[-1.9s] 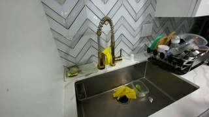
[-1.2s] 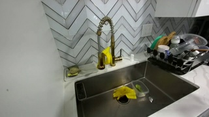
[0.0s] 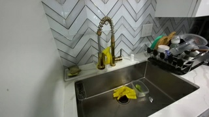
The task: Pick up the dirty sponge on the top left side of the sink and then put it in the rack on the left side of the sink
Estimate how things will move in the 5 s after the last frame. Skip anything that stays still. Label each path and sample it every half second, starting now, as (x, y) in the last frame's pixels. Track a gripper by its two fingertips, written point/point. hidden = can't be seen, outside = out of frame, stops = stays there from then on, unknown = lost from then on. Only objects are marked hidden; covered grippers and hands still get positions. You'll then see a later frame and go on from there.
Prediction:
gripper: outside outside (182, 55)/(195, 56) (180, 55)/(192, 55) (153, 62)/(165, 64) (122, 71)/(130, 74) (119, 71)/(125, 74) (102, 69)/(104, 78) (94, 67)/(97, 76) (92, 66)/(97, 76) (83, 66)/(87, 76)

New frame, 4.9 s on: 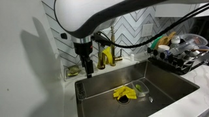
gold spring faucet: (106, 43) (105, 43) (104, 42) (104, 42) (103, 42) stops
yellow rubber glove: (107, 56) (105, 56) (104, 56) hidden hidden hidden hidden (101, 55) (101, 55) (101, 55) hidden
gripper: (85, 67)/(90, 77) (80, 66)/(85, 76) (80, 66)/(84, 77) (77, 66)/(81, 76) (76, 65)/(79, 75) (76, 64)/(79, 74) (75, 64)/(78, 74) (76, 67)/(78, 73) (76, 69)/(76, 70) (75, 69)/(75, 69) (72, 63)/(72, 63)

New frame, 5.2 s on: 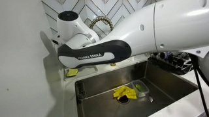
dirty olive-green sponge: hidden hidden (68, 62) (71, 65) (72, 67) (73, 70) (74, 73) (75, 77) (76, 80) (77, 82) (78, 83)
gripper: (72, 61)/(72, 61) (68, 60)/(68, 60) (69, 62)/(69, 62) (72, 63)/(72, 63) (72, 61)/(72, 61) (73, 65)/(73, 65) (74, 72)/(74, 72) (75, 73)/(75, 73) (75, 74)/(75, 74) (77, 78)/(77, 78) (78, 79)/(78, 79)

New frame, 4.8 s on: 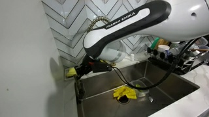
dirty olive-green sponge: (78, 83) (78, 84) (78, 85) (78, 86) (78, 87) (78, 88) (78, 88) (79, 88) stops
gripper: (78, 79)/(78, 79) (78, 81)/(78, 81) (79, 82)/(79, 82) (77, 81)/(77, 81) (77, 83)/(77, 83) (78, 84)/(78, 84) (79, 87)/(79, 87) (82, 86)/(82, 86) (82, 84)/(82, 84) (83, 84)/(81, 84) (85, 81)/(77, 81)

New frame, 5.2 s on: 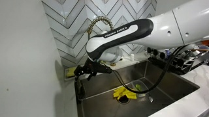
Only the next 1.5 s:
gripper: (87, 80)/(76, 80) (96, 77)/(82, 80) (110, 67)/(96, 73) (107, 57)/(90, 61)

